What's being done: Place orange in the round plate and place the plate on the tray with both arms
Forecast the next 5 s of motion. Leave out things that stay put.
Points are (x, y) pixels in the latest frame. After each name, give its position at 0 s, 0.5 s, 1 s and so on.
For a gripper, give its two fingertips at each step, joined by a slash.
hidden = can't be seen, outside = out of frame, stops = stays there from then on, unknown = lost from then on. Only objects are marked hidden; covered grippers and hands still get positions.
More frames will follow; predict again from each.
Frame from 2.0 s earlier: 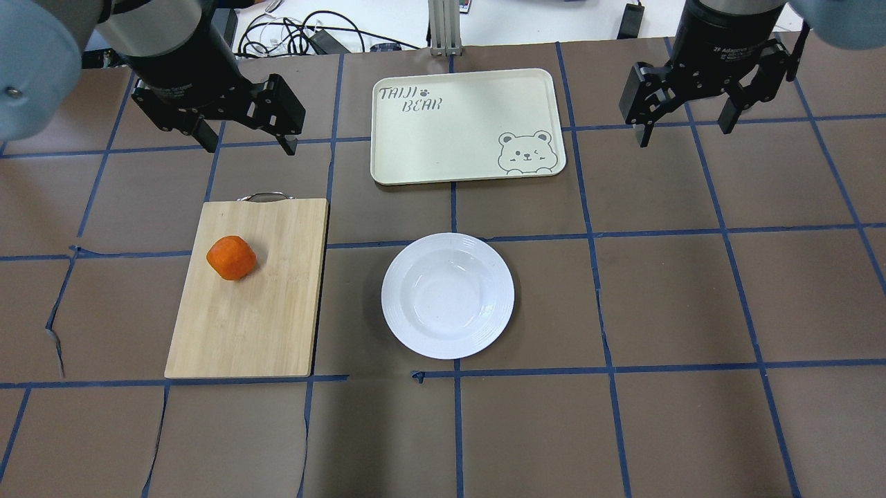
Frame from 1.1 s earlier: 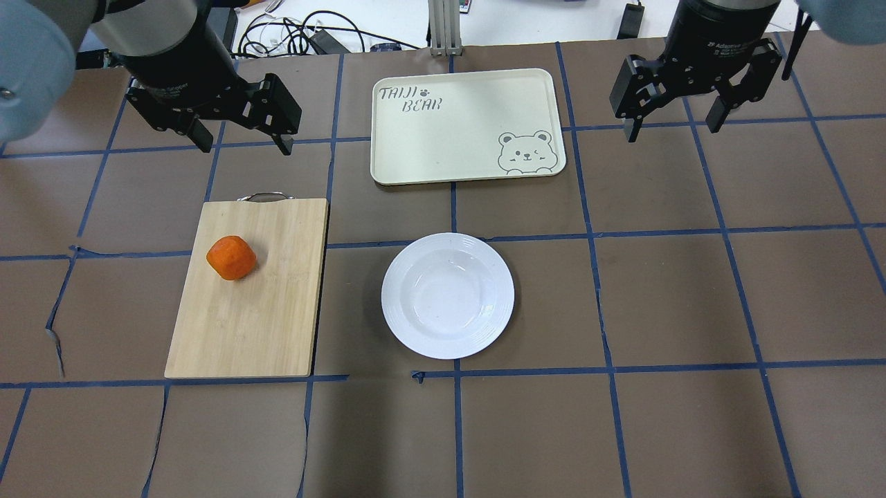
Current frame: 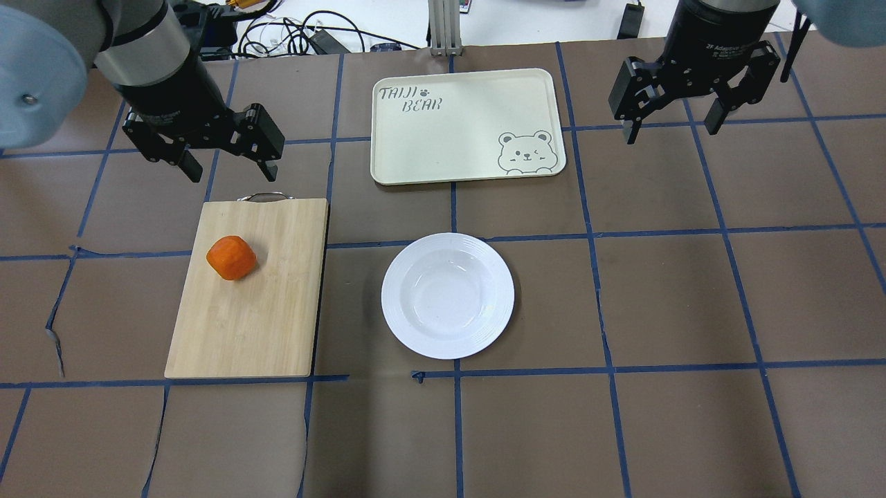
orange: (231, 257) (231, 257) (231, 257) (231, 257) (266, 248) (308, 243) (392, 272) (429, 294) (444, 303) (439, 300) (435, 299)
robot's left gripper: (197, 191)/(264, 189) (192, 240)/(247, 245) (196, 243)/(240, 262) (205, 249)/(244, 269) (218, 249)/(249, 264) (287, 237)/(319, 250) (380, 274)/(417, 283) (411, 296)/(450, 304) (375, 250)/(428, 255) (314, 181)/(372, 178) (275, 150)/(342, 147)
robot's right gripper: (630, 138)/(705, 130) (630, 140)/(705, 131) (630, 138)/(705, 130) (630, 141)/(704, 133) (627, 144)/(701, 137) (630, 144)/(705, 137) (631, 141)/(706, 133) (628, 139)/(703, 132) (627, 140)/(701, 132) (605, 143)/(674, 140) (533, 151)/(588, 159)

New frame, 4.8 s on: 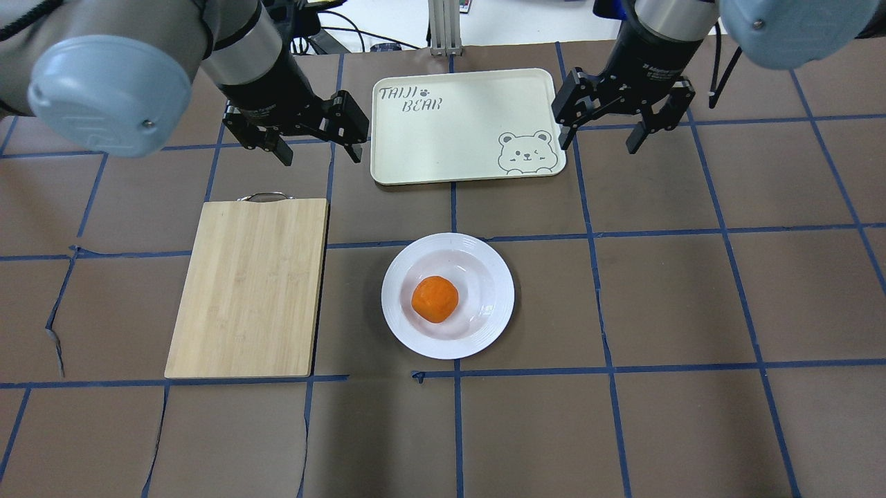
orange: (435, 299) (435, 299) (435, 299) (435, 299) (435, 299) (433, 299) (430, 296) (430, 277) (428, 224) (429, 146) (445, 107)
white round plate: (447, 295) (447, 295) (447, 295) (447, 295) (447, 295) (445, 296) (442, 294) (442, 280) (440, 242) (441, 156) (450, 116)
robot's left gripper: (292, 160)/(356, 157) (238, 146)/(310, 146) (190, 147)/(265, 144) (187, 155)/(263, 152) (192, 157)/(267, 154) (191, 164)/(266, 161) stops
robot's right gripper: (567, 144)/(629, 148) (511, 181)/(559, 190) (498, 225)/(540, 233) (491, 243)/(531, 252) (475, 259)/(510, 267) (468, 269)/(496, 274) (470, 271)/(492, 275) (478, 269)/(482, 270) (477, 236)/(481, 236) (478, 152)/(481, 153) (489, 100)/(491, 101)

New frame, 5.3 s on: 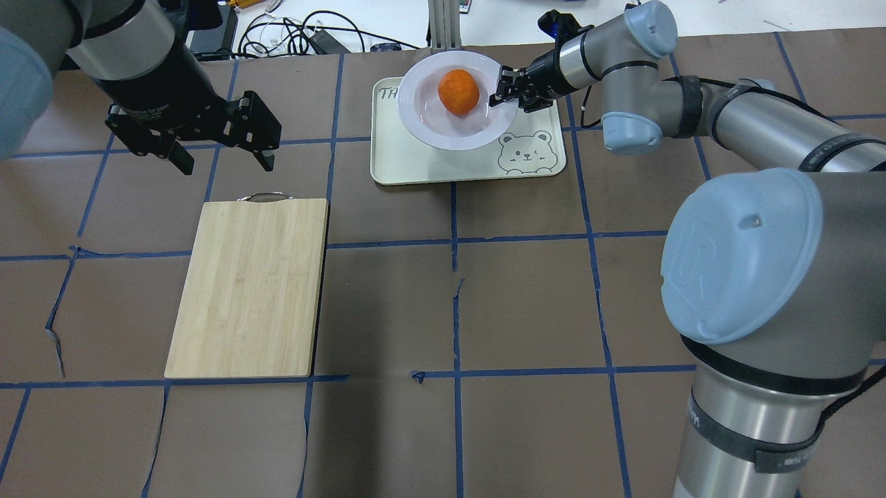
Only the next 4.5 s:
orange: (458, 91) (457, 103) (456, 114) (453, 117) stops
white round plate: (457, 101) (456, 110) (455, 119) stops
robot's right gripper: (492, 100)/(494, 101) (491, 109)/(494, 110) (489, 119)/(491, 120) (488, 111)/(502, 118) (509, 86)/(548, 101) (560, 95)/(615, 106) (601, 110)/(667, 117) (617, 128)/(688, 134) (619, 143)/(692, 146) (627, 143)/(704, 145)

